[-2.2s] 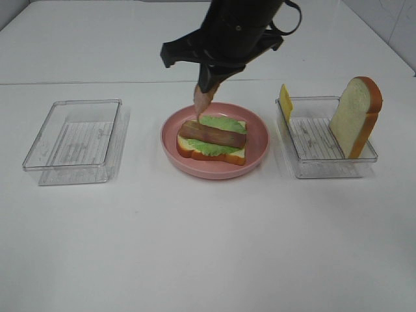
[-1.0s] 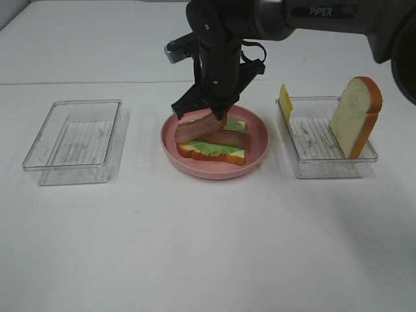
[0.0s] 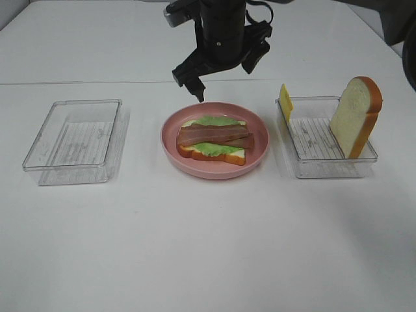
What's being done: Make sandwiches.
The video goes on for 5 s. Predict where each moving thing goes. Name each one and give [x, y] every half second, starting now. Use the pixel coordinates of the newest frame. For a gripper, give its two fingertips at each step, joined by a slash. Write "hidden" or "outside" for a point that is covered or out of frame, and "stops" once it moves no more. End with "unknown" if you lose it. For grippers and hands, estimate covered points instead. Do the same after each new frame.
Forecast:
yellow cheese slice: [285, 103] [285, 103] [285, 103] [285, 103] [285, 103] [285, 103] [288, 106] [289, 73] [239, 81] [190, 89] [184, 117]
black robot gripper: [202, 101]/[249, 73] [226, 76]/[277, 53] [254, 66]/[306, 49] [263, 91]/[313, 79] [259, 121]/[306, 111] [273, 120]/[293, 115] [286, 107]/[291, 105] [291, 77]/[295, 73] [242, 86]/[246, 82] [193, 94]/[197, 91] [189, 121]/[193, 118]

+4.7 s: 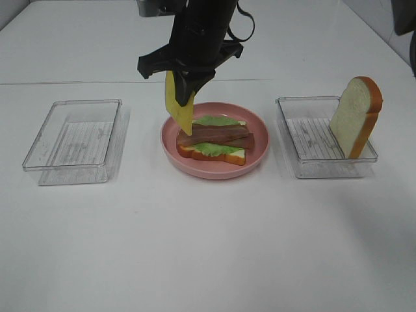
yellow cheese slice: [179, 102] [188, 127] [196, 129] [202, 134] [209, 139] stops
white bread slice: [356, 117] [356, 117] [356, 117] [356, 117] [356, 117] [356, 117] [356, 117] [356, 117] [356, 117] [355, 112] [355, 100]
black robot gripper: [183, 107]/[187, 103] [193, 131]/[197, 128] [204, 127]/[208, 124] [208, 112]/[229, 98] [213, 97]/[250, 72] [291, 29]/[336, 20] [347, 36]/[398, 31] [352, 77]/[405, 72] [339, 99]/[390, 96] [337, 106]/[378, 102] [348, 93]/[372, 89]

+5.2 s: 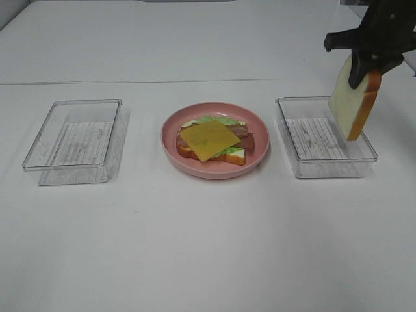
white bread slice: [355, 96] [373, 53] [326, 42] [251, 63] [205, 87] [197, 109] [200, 119] [203, 126] [205, 130] stops
black robot gripper: [353, 88]/[369, 83] [372, 45]/[390, 40] [327, 32]/[345, 27] [251, 55]/[269, 50] [205, 81]/[222, 77] [197, 102]/[213, 98] [207, 109]/[234, 101] [221, 113]/[262, 99] [250, 103]/[302, 81] [292, 123]/[349, 94] [334, 142]/[396, 107]

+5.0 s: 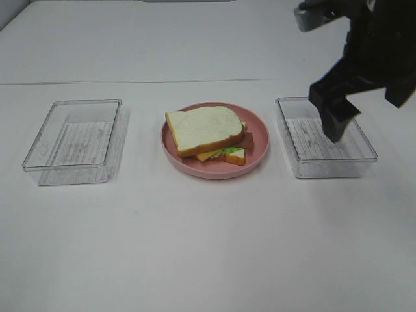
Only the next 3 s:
black robot gripper: [334, 142]/[396, 107] [400, 204]/[415, 169] outside outside outside outside outside

